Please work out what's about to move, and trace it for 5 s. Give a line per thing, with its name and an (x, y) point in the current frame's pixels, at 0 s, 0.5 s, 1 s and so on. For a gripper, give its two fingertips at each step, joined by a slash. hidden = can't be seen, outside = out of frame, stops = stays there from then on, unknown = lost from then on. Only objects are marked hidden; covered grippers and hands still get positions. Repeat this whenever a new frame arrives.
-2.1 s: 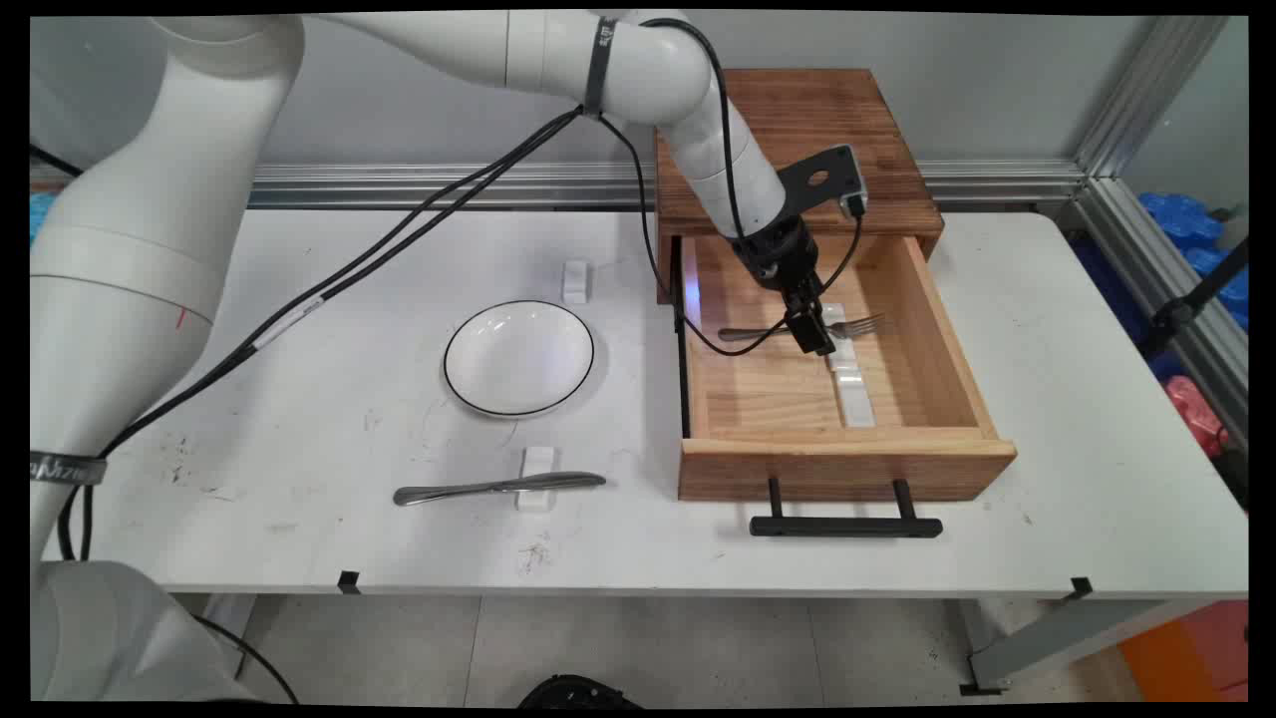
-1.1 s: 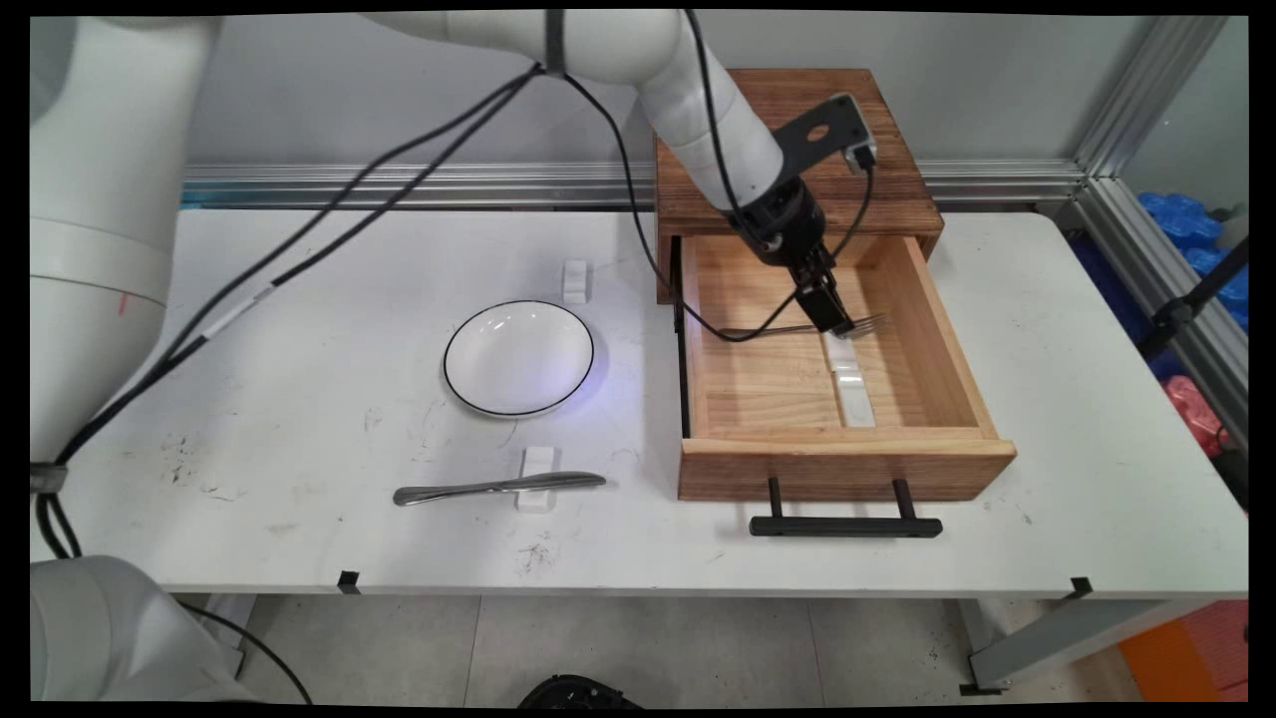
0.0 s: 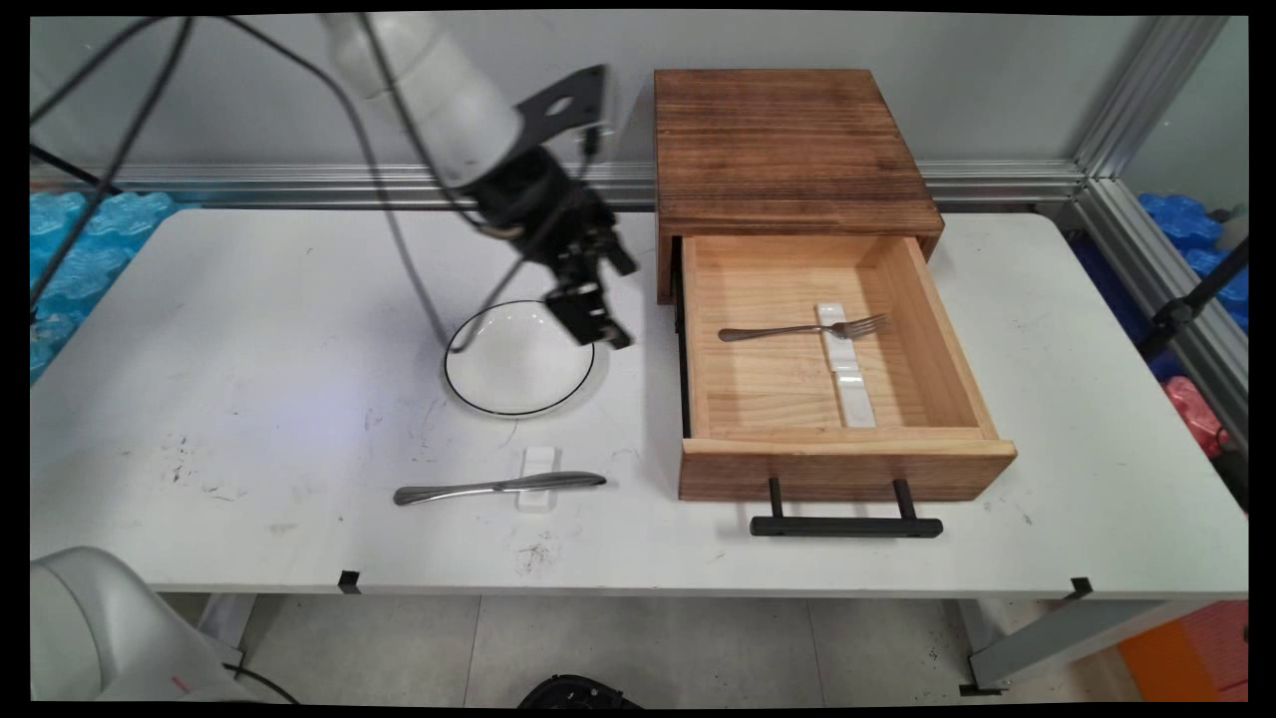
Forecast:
black robot gripper: (630, 267)/(624, 341) (528, 294)/(512, 369) (469, 327)/(449, 403) (460, 359)/(442, 435) (471, 390)/(458, 465) (489, 411)/(482, 486) (498, 423)/(493, 499) (498, 432)/(496, 508) (498, 438)/(495, 514) (497, 443)/(493, 516) (498, 472)/(498, 497)

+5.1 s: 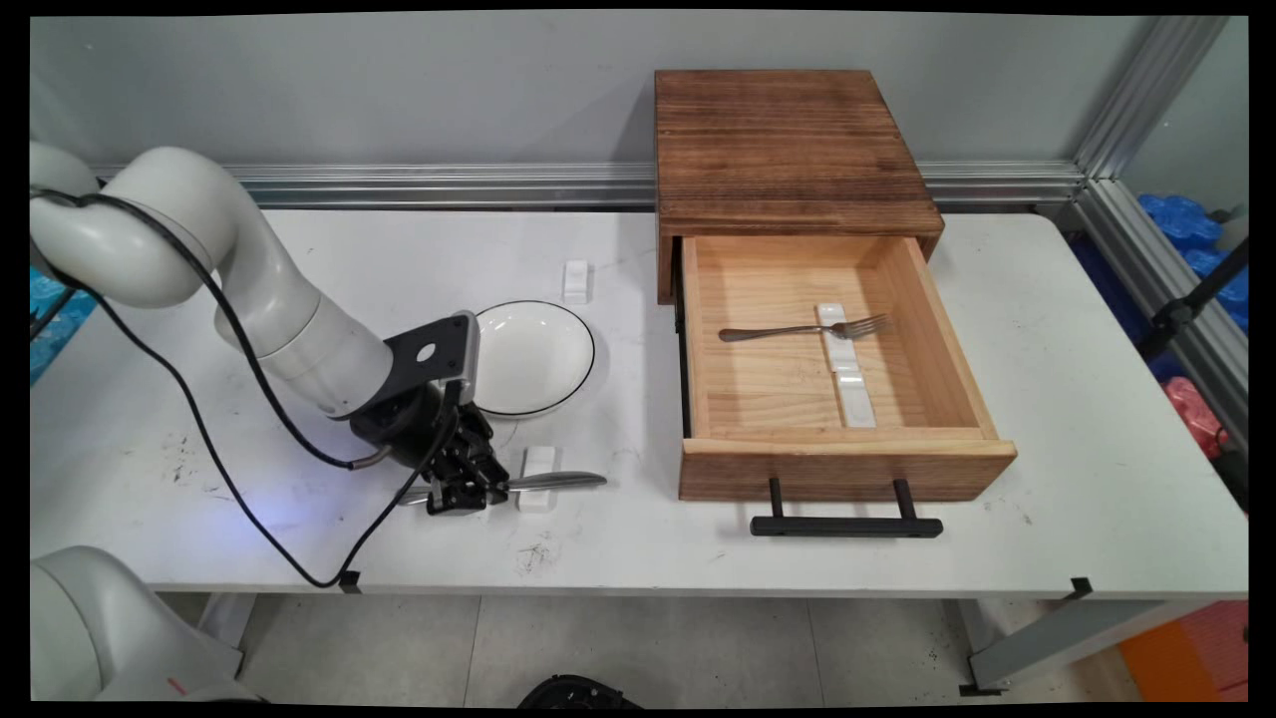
silver table knife: (500, 487) (499, 484) (494, 472) (497, 447) (517, 405) (548, 361) (626, 315) (710, 284) (794, 277) (819, 299) (842, 321)
black robot gripper: (498, 477)/(498, 495) (497, 477)/(497, 490) (492, 466)/(492, 480) (495, 441)/(495, 455) (515, 400)/(515, 414) (546, 357)/(546, 371) (624, 312)/(625, 326) (706, 282)/(708, 296) (788, 275)/(790, 289) (814, 297)/(816, 311) (837, 319)/(839, 333)

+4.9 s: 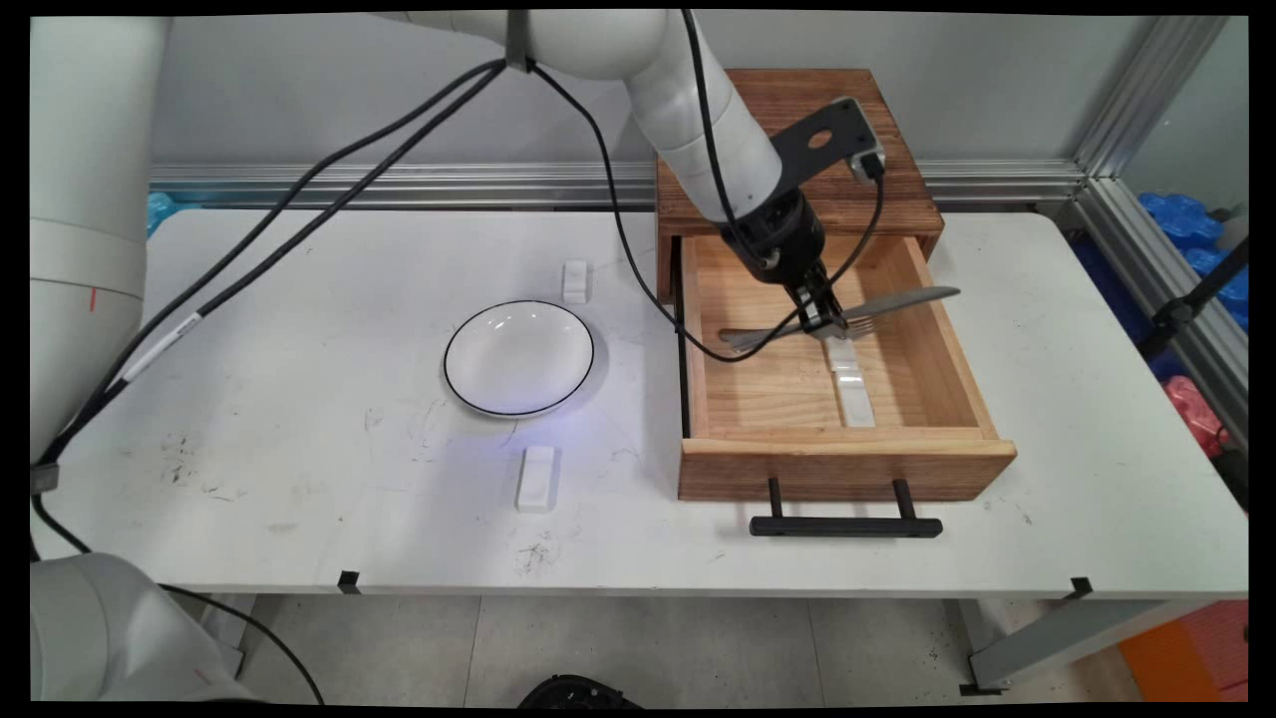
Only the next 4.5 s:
silver table knife: (841, 317) (844, 344) (839, 366) (837, 377) (836, 385) (837, 393) (834, 399) (833, 403) (832, 406) (823, 411)
black robot gripper: (837, 315)/(839, 329) (836, 344)/(838, 358) (830, 364)/(832, 377) (827, 373)/(829, 387) (827, 381)/(829, 395) (831, 391)/(833, 405) (830, 397)/(832, 411) (829, 401)/(831, 415) stops

